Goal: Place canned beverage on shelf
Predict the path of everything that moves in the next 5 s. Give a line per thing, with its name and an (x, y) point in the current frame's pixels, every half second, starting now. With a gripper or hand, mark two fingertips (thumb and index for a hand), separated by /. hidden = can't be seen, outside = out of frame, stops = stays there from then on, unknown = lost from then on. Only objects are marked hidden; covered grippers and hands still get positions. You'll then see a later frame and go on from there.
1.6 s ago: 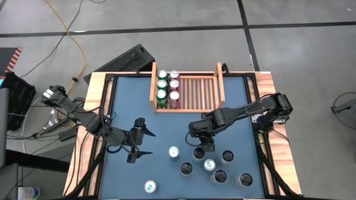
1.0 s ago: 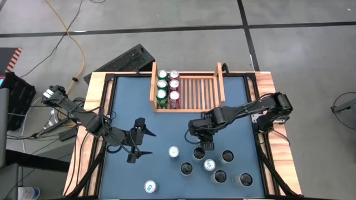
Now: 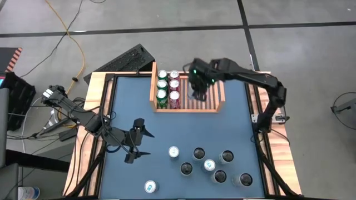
silver can with black top: (192, 90) (190, 83) (187, 77) (186, 77) stops
robot's left gripper: (155, 137)/(151, 153) (153, 133)/(151, 148) (151, 130)/(150, 145) (151, 130)/(150, 145) (151, 130)/(150, 145) (151, 130)/(150, 145) (153, 132)/(151, 147) stops
robot's right gripper: (195, 90)/(196, 84) (192, 75)/(193, 71) (188, 74)/(190, 70) (187, 73)/(188, 69) (185, 75)/(187, 68) (186, 75)/(189, 67) (194, 70)/(196, 62) (202, 85)/(203, 77) (208, 126)/(209, 114) (195, 113)/(196, 101) (187, 73)/(190, 63)

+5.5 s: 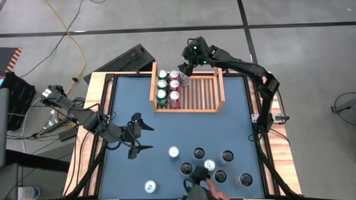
robot's right gripper: (180, 64)/(184, 56) (184, 70)/(188, 62) (187, 72)/(191, 65) (187, 71)/(191, 64) (184, 71)/(187, 62) (182, 68)/(184, 59) (181, 70)/(184, 62) (182, 72)/(184, 65) (185, 71)/(186, 67) (189, 70)/(190, 66) (189, 70)/(190, 66)

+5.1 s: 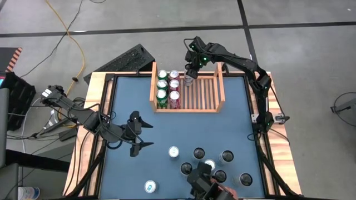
robot's left gripper: (154, 127)/(154, 142) (154, 127)/(154, 142) (154, 127)/(154, 142) (154, 127)/(154, 142) (154, 129)/(154, 145) (154, 130)/(154, 145) (157, 133)/(156, 149) stops
robot's right gripper: (189, 70)/(190, 67) (187, 74)/(189, 68) (188, 75)/(190, 67) (204, 84)/(207, 77) (207, 121)/(208, 110) (198, 147)/(199, 136) (199, 154)/(201, 143) (198, 159)/(200, 146) (199, 155)/(201, 142) (198, 156)/(200, 143) (199, 154)/(200, 146)

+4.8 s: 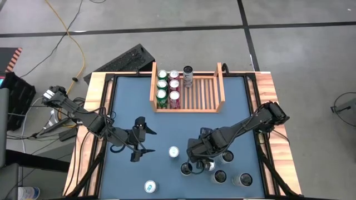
robot's left gripper: (157, 134)/(156, 150) (157, 134)/(155, 150) (157, 134)/(155, 150) (157, 133)/(156, 148) (156, 125)/(157, 140) (157, 123)/(158, 138) stops
robot's right gripper: (199, 155)/(200, 145) (198, 150)/(199, 145) (194, 124)/(194, 119) (194, 93)/(194, 89) (192, 82)/(192, 78) (190, 82)/(190, 78) (190, 83)/(190, 79) (190, 84)/(190, 79) (189, 86)/(188, 78) (191, 84)/(190, 76) (193, 82)/(193, 74)

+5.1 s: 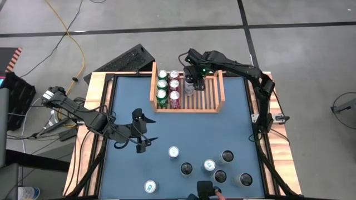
human hand: (209, 199)/(216, 191) outside outside (214, 198)/(222, 188) (213, 197)/(220, 186) (211, 195)/(218, 183) outside outside outside outside outside
robot's right gripper: (195, 82)/(195, 74) (197, 85)/(198, 81) (192, 85)/(193, 82) (199, 80)/(199, 77) (196, 73)/(197, 70) (195, 73)/(195, 70) (196, 73)/(197, 70) (207, 97)/(208, 94) (224, 137)/(227, 131) (231, 156)/(239, 149) (227, 159)/(235, 152)

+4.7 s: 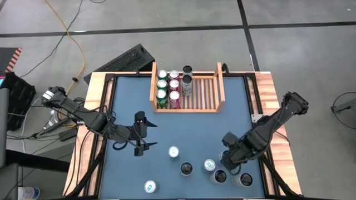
silver can with black top: (226, 157) (226, 157) (224, 157) (217, 141) (207, 115) (196, 98) (189, 99) (188, 99) stops
robot's right gripper: (229, 159)/(237, 151) (226, 159)/(233, 152) (227, 155)/(231, 150) (220, 145)/(224, 140) (212, 114)/(214, 108) (200, 97)/(198, 91) (193, 98)/(190, 92) (190, 98)/(187, 93) (190, 97)/(188, 91) stops

